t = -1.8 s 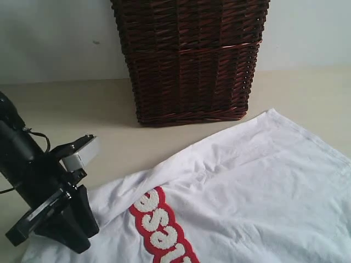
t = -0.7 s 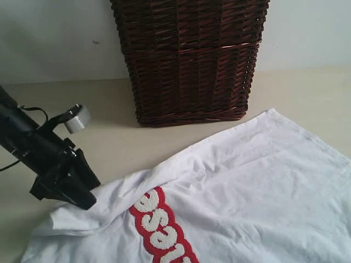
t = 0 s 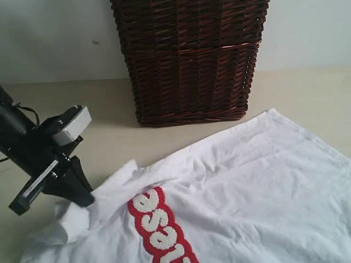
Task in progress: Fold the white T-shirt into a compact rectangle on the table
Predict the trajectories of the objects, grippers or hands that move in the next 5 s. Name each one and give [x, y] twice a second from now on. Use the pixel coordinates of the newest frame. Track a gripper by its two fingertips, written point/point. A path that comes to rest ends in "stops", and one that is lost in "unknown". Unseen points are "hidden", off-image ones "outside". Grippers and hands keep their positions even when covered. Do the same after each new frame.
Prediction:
white T-shirt with red lettering: [223, 210] [225, 211] [226, 211] [226, 211] [226, 211] [226, 211] [226, 211] [224, 209] [219, 207] [216, 207] [215, 208]
robot's left gripper: [108, 200]/[108, 201] [105, 246]/outside [88, 154]/[81, 192] [85, 194]/[82, 227] [83, 208]/[83, 211] [84, 211]/[84, 213] [85, 214]/[83, 229] [90, 211]/[90, 213] [78, 189]/[78, 191] [85, 195]/[85, 201] [86, 187]/[87, 194]

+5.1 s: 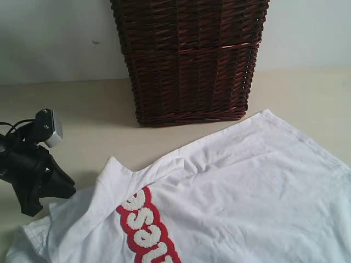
white T-shirt with red lettering: [215, 208] [214, 208] [212, 206] [205, 205] [199, 203] [192, 202] [187, 201] [182, 199] stops
robot's left gripper: [87, 185]/[89, 193] [87, 195]/[88, 198] [78, 172]/[79, 173] [72, 114]/[73, 115] [51, 111]/[80, 135] [75, 173]/[87, 195] [59, 215]/[59, 216] [54, 185]/[55, 188] [52, 184]/[64, 207] [7, 246]/outside [21, 208]/[28, 261]

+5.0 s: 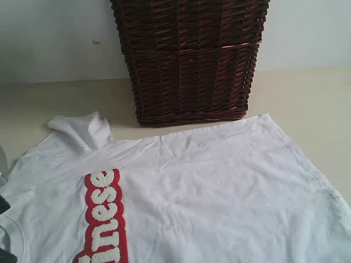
white T-shirt with red lettering: [180, 199] [180, 199] [178, 196] [175, 193] stops
robot's left gripper: [21, 208]/[28, 261] [53, 165]/[67, 204] [70, 151]/[85, 181] [57, 128]/[81, 153] [42, 152]/[58, 175] outside/[21, 238] [3, 228]/[26, 237] [12, 221]/[22, 223] [25, 220]/[25, 220] [56, 203]/[63, 227] [22, 187]/[45, 202]

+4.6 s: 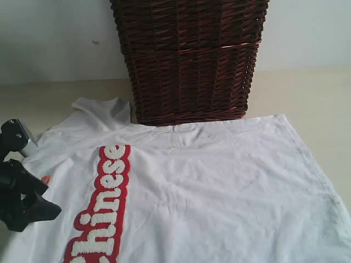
robot's left gripper: [61, 190]/[73, 214] [14, 209]/[35, 224] [34, 210]/[44, 214] [55, 214]/[56, 216] [14, 187]/[38, 205] outside/[21, 197] [12, 163]/[30, 202] [17, 162]/[2, 205] [34, 176]/[12, 219] [33, 196]/[11, 232] [26, 207]/[24, 211]

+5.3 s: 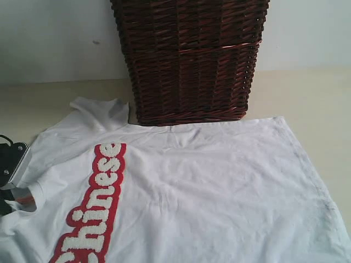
white T-shirt with red lettering: [171, 193] [171, 193] [171, 193] [171, 193] [171, 193] [171, 193] [171, 193] [175, 195] [177, 196] [177, 196] [175, 183]
robot's right gripper: outside outside outside [304, 164]/[309, 153] outside/[335, 157] [331, 213]/[313, 166] [329, 226]/[305, 179] [326, 208]/[325, 205] [331, 205]/[329, 201] stops

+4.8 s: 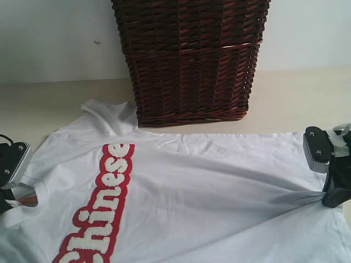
white T-shirt with red lettering: [177, 196] [172, 164] [167, 131] [162, 99] [196, 231] [192, 240] [170, 168] [165, 71] [176, 146] [192, 262] [182, 258]
robot's left gripper: [27, 206]/[25, 211] [30, 200]/[29, 205] outside outside outside outside outside outside outside stops
robot's right gripper: [330, 204]/[329, 201] [330, 203]/[330, 200] outside outside outside outside outside outside outside stops

